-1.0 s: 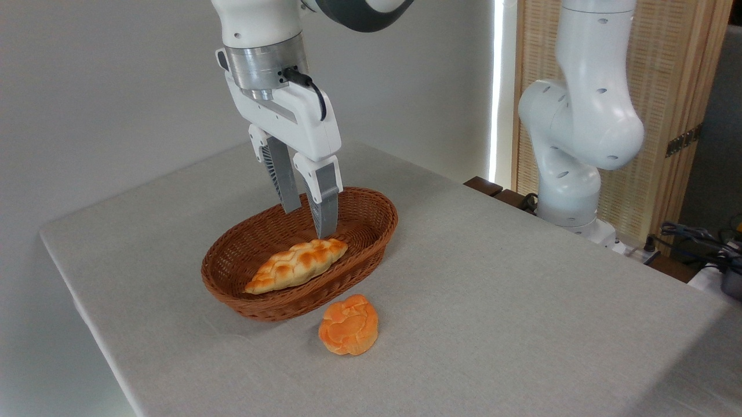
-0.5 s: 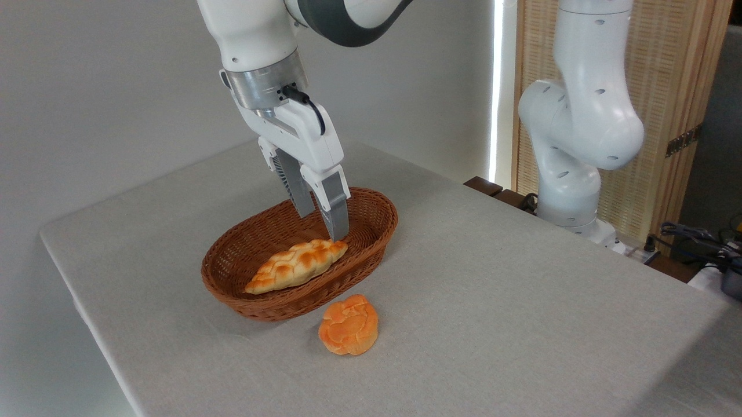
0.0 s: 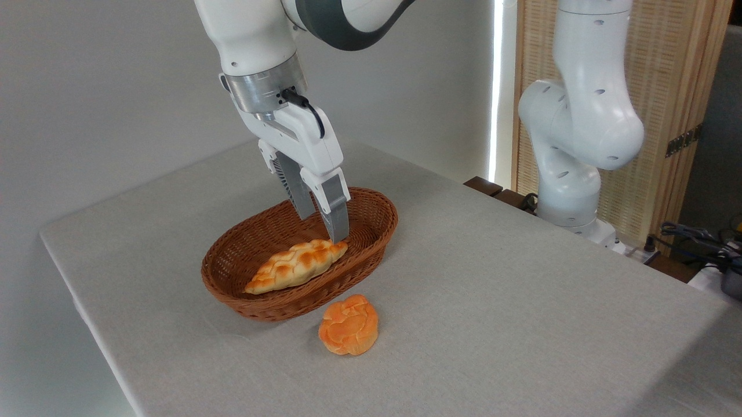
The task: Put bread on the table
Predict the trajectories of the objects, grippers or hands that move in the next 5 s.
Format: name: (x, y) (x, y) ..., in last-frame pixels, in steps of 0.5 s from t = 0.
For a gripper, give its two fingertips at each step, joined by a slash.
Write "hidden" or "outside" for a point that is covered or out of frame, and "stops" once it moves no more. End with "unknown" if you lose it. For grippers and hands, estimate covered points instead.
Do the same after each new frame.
long golden croissant bread: (296, 265) (296, 265) (296, 266) (294, 264) (290, 257) (288, 254) (289, 256) (287, 256) (293, 252) (313, 243) (387, 325)
robot gripper: (306, 218)/(340, 241) (294, 219)/(326, 243) (295, 239)/(319, 264) (297, 253)/(319, 277) (296, 253)/(317, 277) (296, 254)/(314, 275) (297, 254)/(311, 269) (293, 250)/(306, 265) (297, 243)/(312, 258) (314, 232)/(335, 248) (351, 267)/(376, 283)

